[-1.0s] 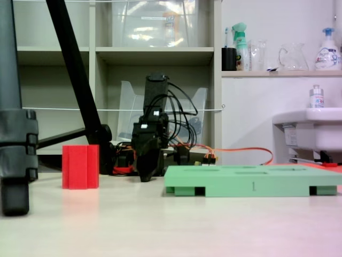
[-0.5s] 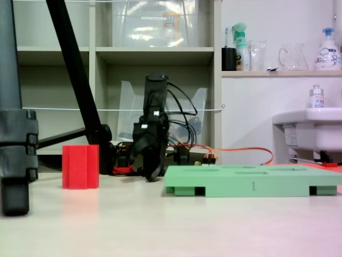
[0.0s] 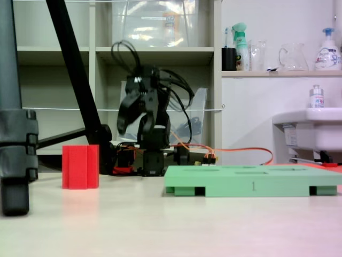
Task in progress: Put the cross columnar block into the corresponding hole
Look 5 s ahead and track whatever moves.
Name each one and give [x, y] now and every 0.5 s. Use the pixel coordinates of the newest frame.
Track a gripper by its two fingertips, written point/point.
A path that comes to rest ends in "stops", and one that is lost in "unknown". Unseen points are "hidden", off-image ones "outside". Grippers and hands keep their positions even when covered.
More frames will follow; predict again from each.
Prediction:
red cross-shaped block: [81, 167] [81, 167] [81, 167] [87, 160] [98, 149] [108, 138] [150, 134] [213, 136] [276, 138] [282, 143] [286, 150]
gripper: [126, 141]/[141, 142] [93, 122]/[127, 124] [71, 147]/[107, 149] [67, 164]/[104, 164] [73, 169]/[106, 168] [90, 146]/[118, 145] [148, 111]/[178, 110] [218, 126]/[246, 122] [257, 134]/[284, 124] [265, 140]/[292, 130] [270, 151]/[297, 142]

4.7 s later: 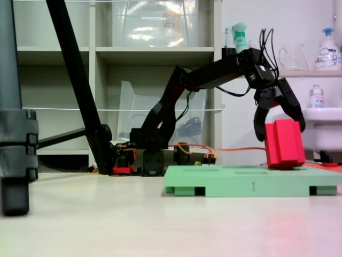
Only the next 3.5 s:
red cross-shaped block: [284, 145] [286, 154] [289, 163] stops
gripper: [267, 141]/[294, 131] [272, 155]/[299, 145] [274, 160]/[303, 149] [262, 131]/[293, 121] [153, 2]/[177, 20] [116, 4]/[124, 25] [132, 148]/[137, 167] [137, 169]/[142, 184]

